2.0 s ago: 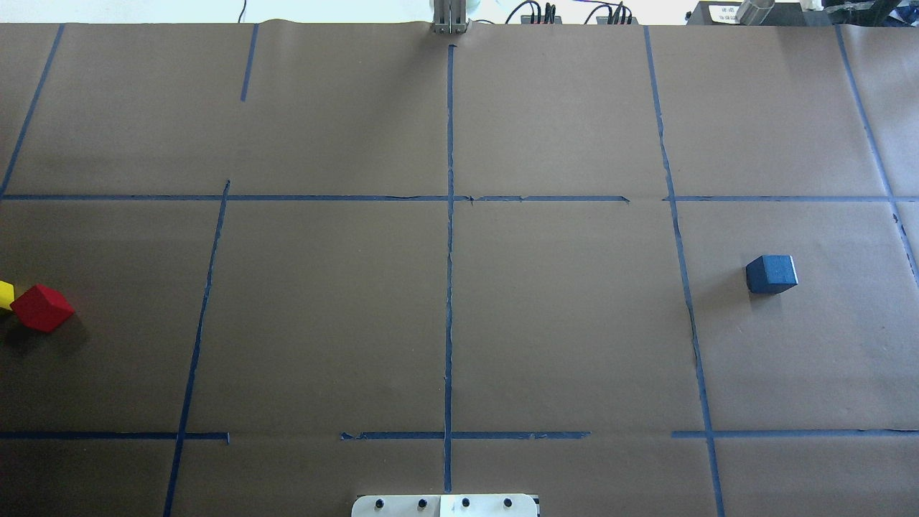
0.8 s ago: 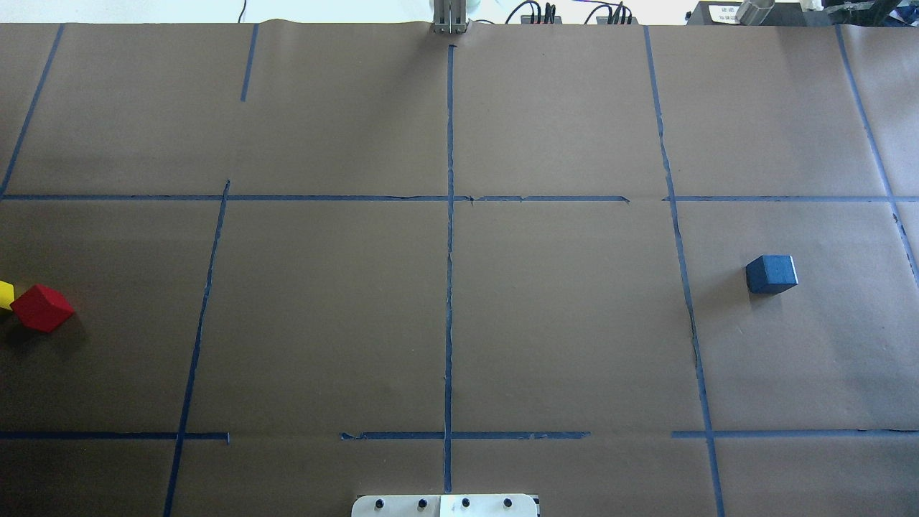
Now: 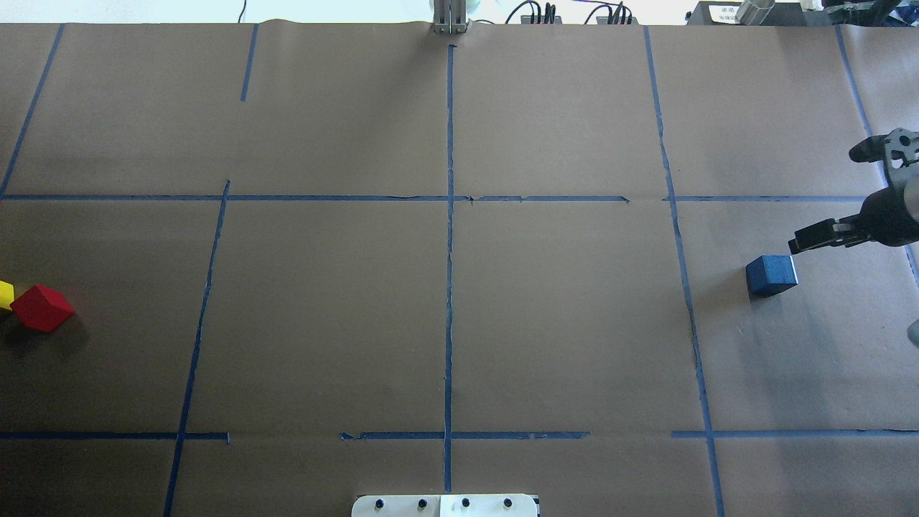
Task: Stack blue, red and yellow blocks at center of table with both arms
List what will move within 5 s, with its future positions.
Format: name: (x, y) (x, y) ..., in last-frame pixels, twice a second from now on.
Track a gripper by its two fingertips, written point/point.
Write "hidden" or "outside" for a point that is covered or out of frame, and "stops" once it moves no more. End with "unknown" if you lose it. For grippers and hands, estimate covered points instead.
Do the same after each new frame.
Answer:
blue block: (771, 274) (771, 274) (771, 274) (766, 272) (760, 270) (610, 244) (476, 256) (458, 264) (451, 270) stops
robot's right gripper: (794, 249)/(845, 242) (759, 270)/(809, 262) (752, 281)/(801, 272) (742, 285)/(787, 276) (730, 274)/(759, 268) (602, 249)/(632, 244) (460, 262)/(491, 261) (436, 277)/(466, 278) (433, 279)/(463, 280) (417, 276)/(465, 278) (428, 231)/(483, 232)

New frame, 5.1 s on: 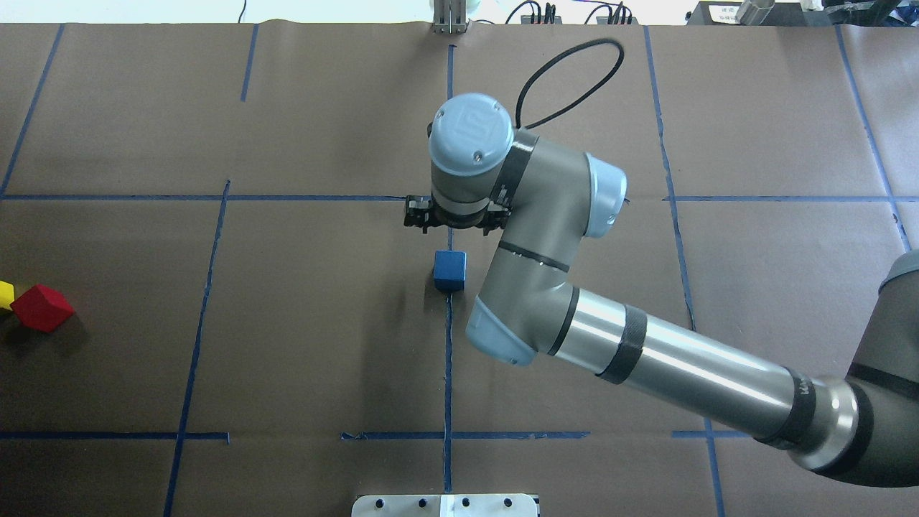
red block: (43, 307) (43, 307) (43, 307) (43, 307) (43, 307) (43, 307) (43, 307) (43, 307) (43, 307) (46, 308) (64, 299)
robot's left gripper: outside outside outside outside outside outside/(8, 274) outside/(22, 290) (4, 276)/(38, 305) (17, 293)/(48, 323) (37, 304)/(58, 325) (51, 298)/(69, 315)
robot's right gripper: (438, 224)/(493, 223) (617, 167)/(672, 153) (870, 188)/(918, 160) outside outside stops

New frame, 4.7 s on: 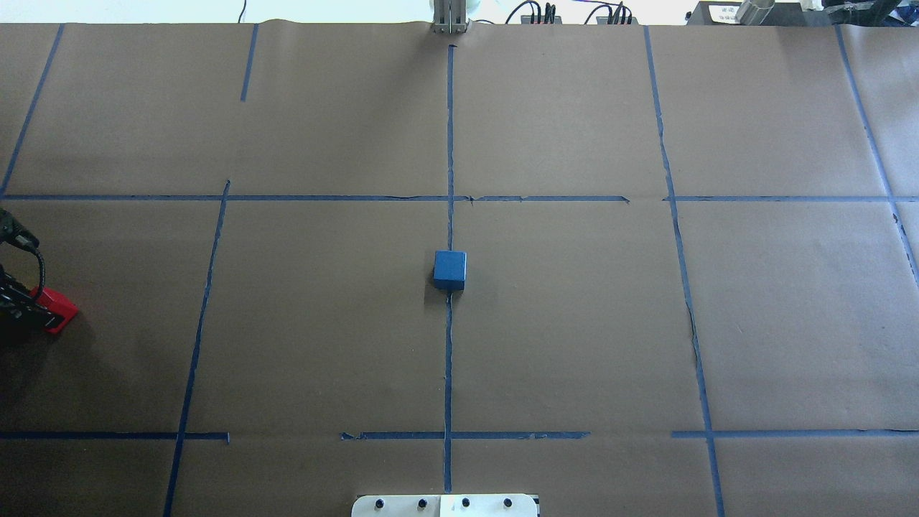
red block: (50, 310) (76, 290) (179, 273) (284, 255) (400, 251) (449, 257) stops
robot's left gripper: (44, 304)/(61, 322) (66, 287)/(87, 302) (142, 251)/(168, 256) (277, 245)/(310, 246) (410, 256)/(443, 255) (435, 262)/(468, 262) (430, 264)/(462, 267) (432, 264)/(465, 267) (433, 264)/(465, 267) (432, 266)/(468, 270) (430, 254)/(478, 258)

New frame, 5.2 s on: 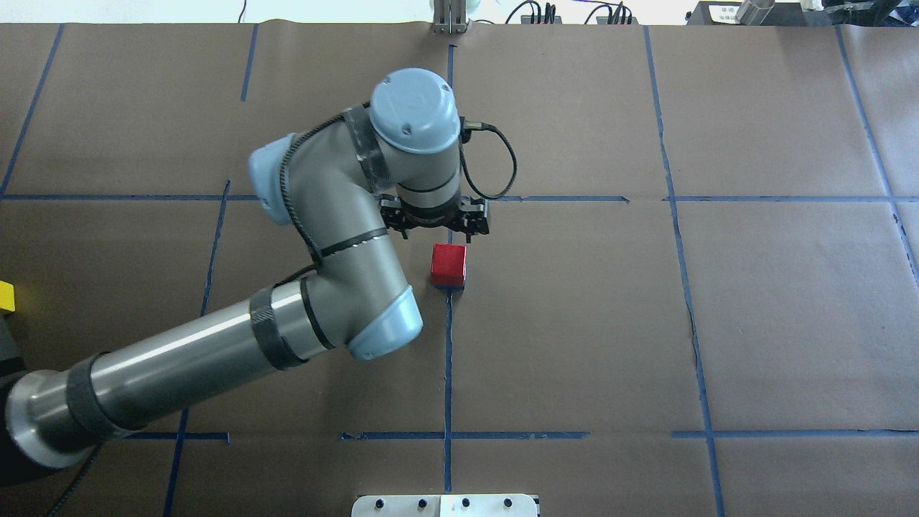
yellow block: (1, 296) hidden (1, 296) (1, 296) (1, 296) (1, 296) (1, 296) (17, 289) (33, 282) (93, 268) (271, 236)
robot's left gripper: (407, 235)/(463, 239) (257, 218)/(314, 225) (53, 241)/(117, 246) outside outside outside/(3, 297) outside/(8, 294) outside/(3, 299) outside/(25, 290) (100, 259)/(132, 258) (279, 232)/(314, 234)

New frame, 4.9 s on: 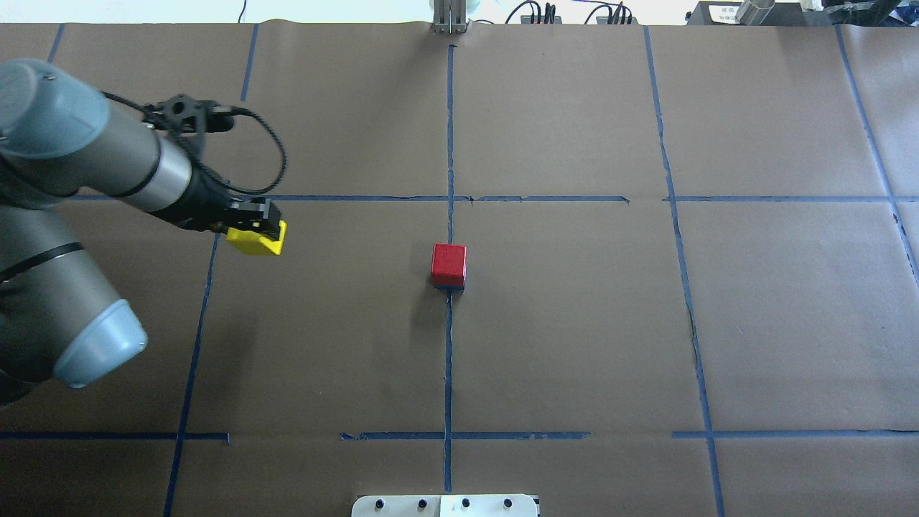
yellow block: (256, 236) (327, 237) (398, 238) (448, 240) (447, 247) stops
robot's left gripper: (245, 233)/(278, 234) (363, 221)/(399, 224) (423, 227)/(459, 229) (432, 243)/(467, 244) (432, 251)/(467, 253) (429, 254)/(465, 256) (427, 250)/(479, 253) (391, 223)/(452, 226) (249, 192)/(308, 203) (37, 178)/(95, 190) outside

